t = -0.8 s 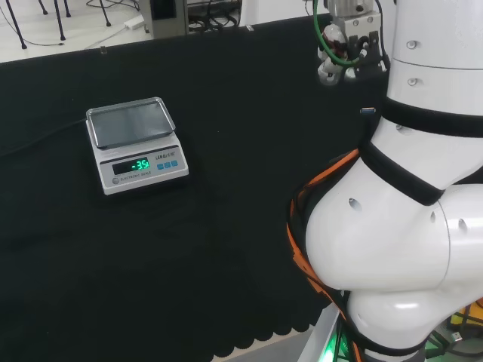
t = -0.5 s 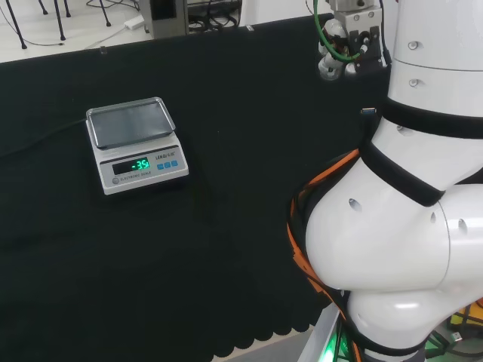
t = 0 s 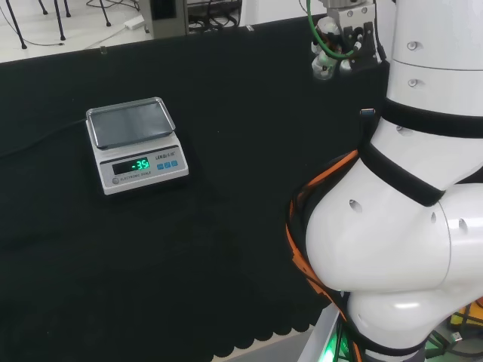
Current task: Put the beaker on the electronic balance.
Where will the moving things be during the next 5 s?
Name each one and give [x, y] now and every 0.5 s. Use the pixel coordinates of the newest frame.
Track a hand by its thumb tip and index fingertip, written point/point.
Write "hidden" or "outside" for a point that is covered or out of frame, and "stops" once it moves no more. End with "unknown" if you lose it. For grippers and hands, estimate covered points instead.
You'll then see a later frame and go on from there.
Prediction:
clear glass beaker: [325, 60] [316, 62] [285, 59] [259, 57] [241, 58] [224, 64] [197, 70] [162, 82] [135, 96] [126, 105] [131, 108]
five-fingered robot hand: [318, 69]/[315, 51] [311, 71]/[307, 52] [281, 69]/[275, 50] [255, 66]/[248, 48] [238, 67]/[230, 50] [222, 73]/[211, 57] [195, 79]/[184, 64] [162, 92]/[149, 76] [136, 105]/[121, 90] [126, 114]/[111, 100] [131, 116]/[117, 103]

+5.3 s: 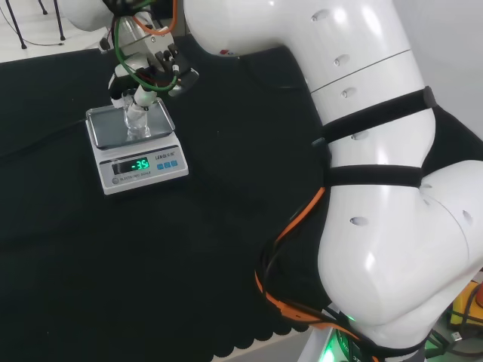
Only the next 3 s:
five-fingered robot hand: [134, 116]/[119, 104] [131, 117]/[117, 105] [128, 118]/[115, 106] [130, 119]/[112, 104] [134, 124]/[100, 97] [131, 114]/[96, 80] [126, 87]/[97, 52]

